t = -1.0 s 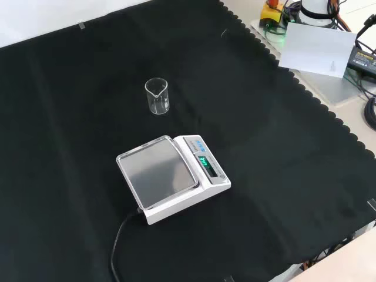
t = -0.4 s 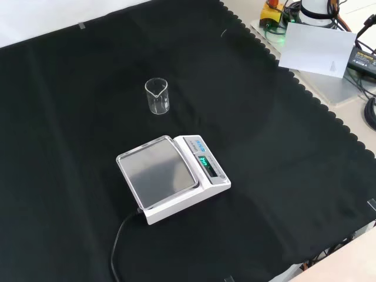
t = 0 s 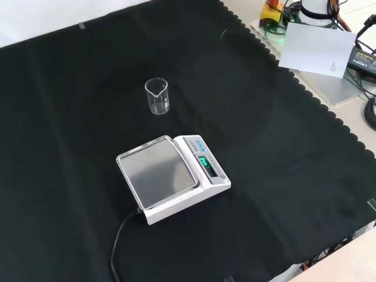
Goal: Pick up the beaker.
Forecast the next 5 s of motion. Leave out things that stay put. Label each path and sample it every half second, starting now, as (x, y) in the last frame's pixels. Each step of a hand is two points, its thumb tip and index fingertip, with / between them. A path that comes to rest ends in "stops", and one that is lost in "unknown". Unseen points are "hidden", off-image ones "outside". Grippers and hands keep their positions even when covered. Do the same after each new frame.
clear glass beaker: (157, 96) (157, 96) (157, 96) (157, 96) (157, 96) (157, 96) (157, 96) (159, 96) (160, 95) (159, 93) (157, 89)
white five-fingered robot hand: outside (211, 5)/(160, 0) (190, 42)/(134, 31) (178, 69)/(125, 64) (174, 86)/(124, 84) (179, 96)/(130, 98) (178, 98)/(136, 105) (173, 96)/(143, 101) (173, 95)/(150, 98) (172, 94)/(149, 95) (170, 90)/(146, 91)

